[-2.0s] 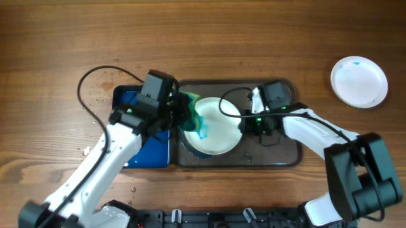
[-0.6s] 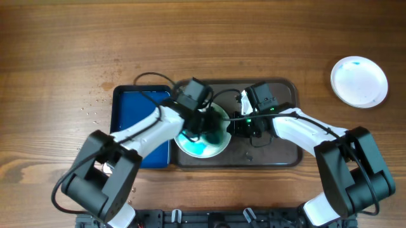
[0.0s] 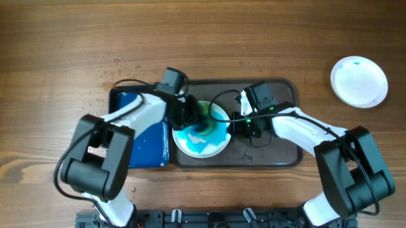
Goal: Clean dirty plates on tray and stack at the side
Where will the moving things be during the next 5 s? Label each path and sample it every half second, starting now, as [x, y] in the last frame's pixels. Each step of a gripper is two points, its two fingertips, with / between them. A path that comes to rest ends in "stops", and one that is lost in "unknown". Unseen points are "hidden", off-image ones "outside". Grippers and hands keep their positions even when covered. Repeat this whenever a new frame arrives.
white plate with blue stain: [201, 129] [202, 133] [206, 138] [207, 138] [206, 135] [201, 132] [201, 132] [201, 131] [204, 127] [207, 123] [207, 123]
green sponge: [203, 120] [193, 126] [193, 138] [209, 138] [217, 136] [203, 141] [195, 143] [190, 141] [194, 135] [198, 129] [201, 124]
robot's left gripper: [200, 120]/[200, 120] [182, 131]/[182, 131] [188, 141]/[188, 141] [223, 139]/[223, 139] [218, 141]/[218, 141] [199, 141]/[199, 141] [188, 141]/[188, 141] [185, 139]/[185, 139] [196, 129]/[196, 129] [202, 127]/[202, 127] [212, 108]/[212, 108]

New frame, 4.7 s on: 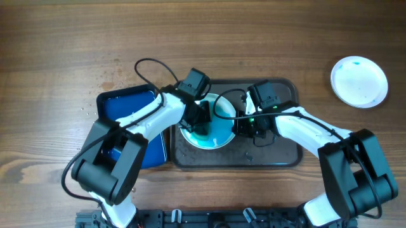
white plate with blue stain: [208, 121] [206, 125] [205, 128] [205, 129] [205, 129] [205, 129] [205, 129] [205, 129] [205, 129] [207, 130] [213, 130]
green sponge: [200, 125] [202, 123] [176, 119] [144, 118] [140, 119] [150, 119] [160, 119] [151, 121] [142, 122] stops
robot's left gripper: [204, 121]/[204, 121] [207, 114]/[207, 114] [185, 107]/[186, 107] [128, 112]/[128, 112] [137, 114]/[137, 114] [155, 112]/[156, 112] [166, 113]/[166, 113] [148, 117]/[148, 117] [127, 125]/[154, 112] [108, 111]/[139, 94] [96, 116]/[129, 98]
robot's right gripper: [235, 131]/[235, 131] [235, 131]/[235, 131] [234, 132]/[234, 132] [234, 132]/[234, 132] [233, 132]/[234, 132] [233, 132]/[234, 132] [233, 132]/[234, 132] [233, 132]/[234, 132] [233, 132]/[234, 132] [233, 132]/[233, 132] [244, 123]/[245, 123]

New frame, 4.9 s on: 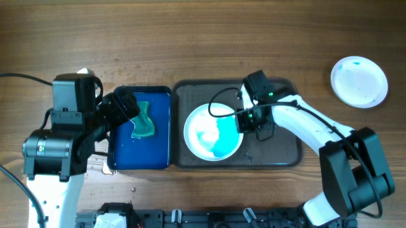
white plate with blue stain: [213, 132] [212, 120] [210, 107] [194, 99] [172, 92] [154, 87] [150, 86] [146, 85] [143, 87] [141, 91] [141, 80]
robot's left gripper: [99, 115]/[131, 97] [68, 129]/[97, 102] [50, 144]/[71, 112] stops
robot's right gripper: [242, 127]/[243, 127] [253, 102]/[254, 102] [248, 94]/[248, 94] [207, 93]/[207, 92] [180, 73]/[180, 73] [181, 68]/[181, 67] [160, 60]/[160, 59] [147, 64]/[147, 64] [147, 62]/[147, 61] [149, 59]/[149, 58] [153, 61]/[153, 60]

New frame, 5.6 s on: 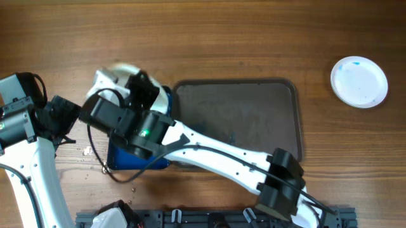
white plate with blue stain: [136, 92] [150, 95] [156, 92] [258, 37] [357, 72] [357, 79] stops
robot's left gripper: [50, 147]/[71, 114] [50, 147]/[71, 114] [50, 147]/[71, 114] [50, 147]/[71, 114] [50, 146]/[71, 114] [50, 146]/[71, 113] [50, 146]/[71, 113] [81, 101]/[113, 85] [78, 77]/[122, 73] [35, 165]/[89, 160] [44, 181]/[94, 174]
robot's right gripper: [145, 70]/[145, 70] [158, 73]/[158, 73] [177, 78]/[177, 78] [297, 37]/[297, 37] [384, 86]/[384, 87] [384, 92]/[384, 93] [371, 80]/[391, 104] [351, 31]/[374, 41] [310, 17]/[345, 4] [334, 56]/[384, 32] [335, 101]/[394, 81]

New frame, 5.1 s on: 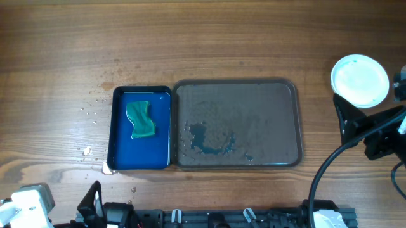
robot's right gripper: [336, 100]/[394, 80] [334, 105]/[391, 86] [331, 112]/[386, 94] [330, 91]/[385, 75] [300, 100]/[339, 89] [291, 117]/[326, 104] [286, 115]/[317, 109] [296, 113]/[326, 115] stops

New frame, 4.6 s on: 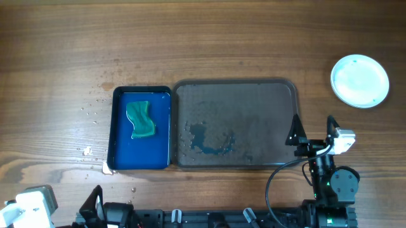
robot's left gripper: [49, 192]/[98, 184] [49, 192]/[98, 184] [42, 177]/[92, 169] [65, 114]/[109, 113] [95, 112]/[132, 115] [105, 113]/[140, 117] [114, 120]/[145, 122] stops

